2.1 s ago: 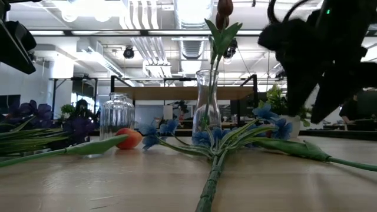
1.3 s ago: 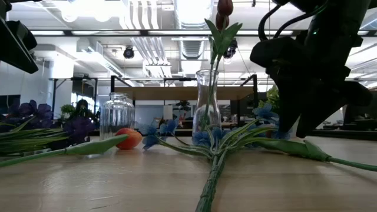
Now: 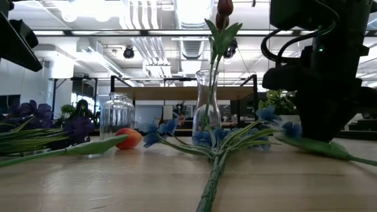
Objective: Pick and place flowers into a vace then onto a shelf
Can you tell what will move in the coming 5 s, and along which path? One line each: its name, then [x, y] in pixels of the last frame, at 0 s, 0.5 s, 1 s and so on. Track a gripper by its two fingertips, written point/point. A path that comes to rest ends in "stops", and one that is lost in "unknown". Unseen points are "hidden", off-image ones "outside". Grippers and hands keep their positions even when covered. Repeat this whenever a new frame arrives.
dark red tulip: [319, 148] [318, 137] [292, 87] [264, 13] [268, 5] [226, 3] [194, 3] [189, 6] [184, 8] [184, 8] [186, 13]
robot's right gripper: [311, 149]/[318, 150] [300, 140]/[301, 140] [271, 86]/[271, 86] [245, 4]/[245, 4] outside outside outside outside outside outside outside

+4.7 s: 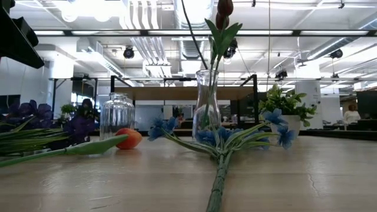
dark red tulip: [184, 8] [187, 16] [190, 25] [193, 43] [193, 58] stops
robot's left gripper: [39, 65]/[34, 60] [42, 64]/[37, 59] [42, 63]/[37, 59] [42, 63]/[37, 58] [42, 62]/[37, 57] [42, 62]/[37, 57] [32, 44]/[26, 34] [60, 46]/[60, 33] [60, 99]/[68, 95] [34, 135]/[42, 134] [41, 152]/[64, 151]
robot's right gripper: outside outside outside outside outside outside outside [303, 18]/[300, 22] [341, 20]/[335, 28] [345, 28]/[338, 36] [344, 28]/[338, 35]

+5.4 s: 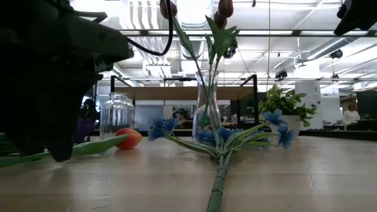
orange tulip: [81, 148] [86, 149] [93, 139] hidden hidden hidden [187, 20] [200, 16] [208, 15] [209, 20] [205, 35]
robot's left gripper: [37, 160]/[61, 161] [44, 166]/[54, 167] [56, 156]/[57, 156] [48, 135]/[49, 135] [87, 45]/[88, 45] outside outside outside outside outside [217, 9]/[217, 9]
robot's right gripper: [344, 26]/[338, 34] [344, 28]/[338, 35] [345, 37]/[340, 43] [345, 38]/[340, 43] [344, 38]/[340, 43] [344, 38]/[340, 42] stops

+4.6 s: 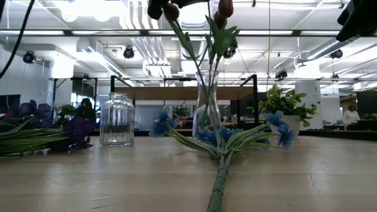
orange tulip: [209, 21] [204, 38] [193, 46] [195, 46] [203, 54] [209, 60] stops
robot's left gripper: outside [219, 14]/[219, 14] [218, 17]/[218, 17] [219, 18]/[219, 17] [216, 17]/[224, 11] [211, 5]/outside outside outside outside outside outside
robot's right gripper: [343, 36]/[340, 40] [343, 36]/[340, 40] [344, 36]/[341, 40] [344, 36]/[341, 40] [343, 36]/[340, 39] [343, 35]/[340, 38] [342, 34]/[339, 37] [339, 22]/[336, 26] [315, 6]/[314, 12] [288, 40]/[289, 49] [288, 39]/[287, 46]

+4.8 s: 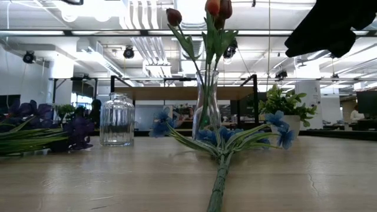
purple flower bunch: [40, 132] [40, 132] [39, 133] [42, 134] [51, 111] [69, 53] [79, 12] [87, 8] [104, 12] [110, 11] [115, 12]
robot's left gripper: outside outside outside outside outside outside outside outside [104, 13]/[105, 13] [111, 8]/[112, 7] [120, 8]/[121, 8]
robot's right gripper: [287, 47]/[288, 55] [289, 24]/[288, 33] [292, 26]/[290, 33] [293, 27]/[291, 33] [292, 28]/[290, 33] [292, 32]/[290, 36] [290, 34]/[289, 38] [289, 34]/[289, 38] [289, 34]/[288, 38] [289, 34]/[288, 38] [286, 36]/[286, 40]

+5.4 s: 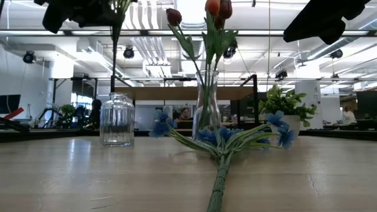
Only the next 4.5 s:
purple flower bunch: [118, 20] [123, 25] [125, 29] [128, 74] [127, 71] stops
robot's left gripper: [120, 21]/[121, 21] [124, 26]/[125, 26] [125, 31]/[128, 30] [124, 35]/[132, 32] [125, 36]/[133, 30] [116, 10]/outside [136, 8]/outside [204, 71]/[225, 47] [207, 121]/[233, 111] [201, 133]/[226, 125]
robot's right gripper: [286, 36]/[286, 40] [286, 37]/[286, 40] [286, 37]/[286, 40] [286, 37]/[286, 40] [286, 37]/[286, 40] [293, 41]/[292, 45] [305, 52]/[303, 55] [335, 77]/[331, 79] [365, 86]/[359, 88] [365, 85]/[359, 87]

